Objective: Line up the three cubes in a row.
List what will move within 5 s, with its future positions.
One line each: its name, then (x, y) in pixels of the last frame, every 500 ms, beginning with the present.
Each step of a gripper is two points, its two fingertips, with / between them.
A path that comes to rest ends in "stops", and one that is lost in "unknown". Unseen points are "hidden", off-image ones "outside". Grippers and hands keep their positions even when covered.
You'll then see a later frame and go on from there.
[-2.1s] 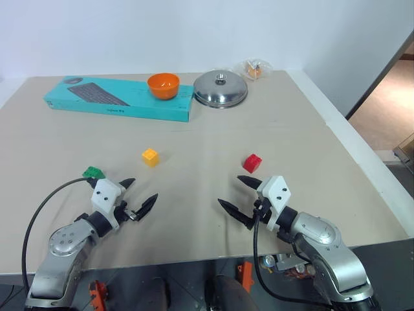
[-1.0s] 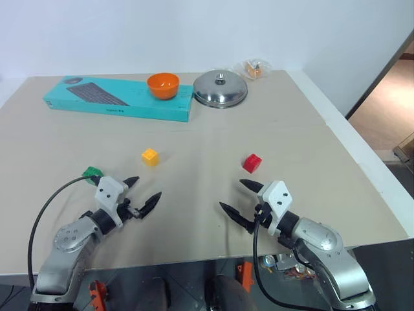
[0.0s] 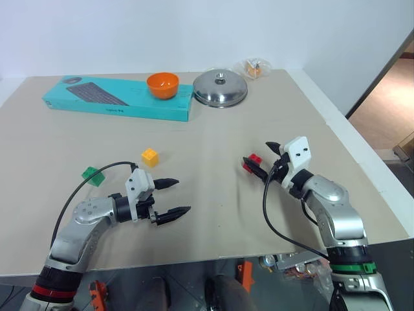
red cube: (252, 163) (252, 163) (238, 170) (219, 179) (203, 188) stops
left gripper: (179, 181)/(191, 207) (179, 183)/(191, 209) (174, 186)/(186, 213) (168, 190)/(180, 218) (163, 192)/(175, 222) (162, 189)/(175, 218) (153, 178)/(169, 203) (122, 148)/(148, 159) (100, 159)/(125, 168) (84, 169)/(108, 174) (90, 170)/(110, 172)
right gripper: (265, 143)/(243, 157) (255, 150)/(238, 162) (235, 161)/(225, 171) (212, 172)/(207, 184) (194, 181)/(193, 194) (193, 180)/(192, 196) (197, 167)/(192, 196) (213, 154)/(199, 181) (211, 156)/(196, 183) (209, 159)/(194, 187) (207, 167)/(195, 199)

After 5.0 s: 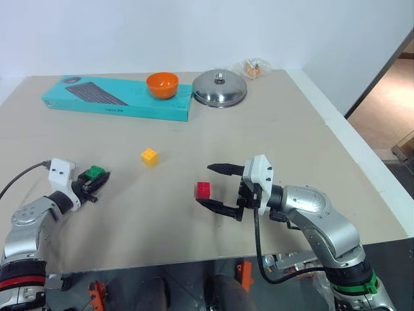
green cube: (96, 175) (160, 190) (174, 192) (174, 195) stops
yellow cube: (150, 157) (150, 157) (150, 157) (150, 157) (150, 157) (150, 157) (150, 157) (150, 157) (141, 160) (136, 178) (137, 200)
left gripper: (90, 170)/(110, 172) (168, 183)/(173, 197) (182, 187)/(185, 200) (182, 189)/(184, 204) (176, 182)/(179, 205) (155, 160)/(165, 182) (136, 143)/(157, 153) (148, 150)/(164, 159) (141, 155)/(154, 163) (141, 172)/(149, 184) (147, 193)/(149, 209)

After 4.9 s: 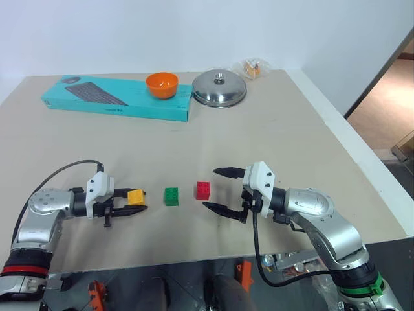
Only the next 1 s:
left gripper: (146, 192)/(148, 207) (149, 197)/(151, 218) (149, 164)/(155, 192)

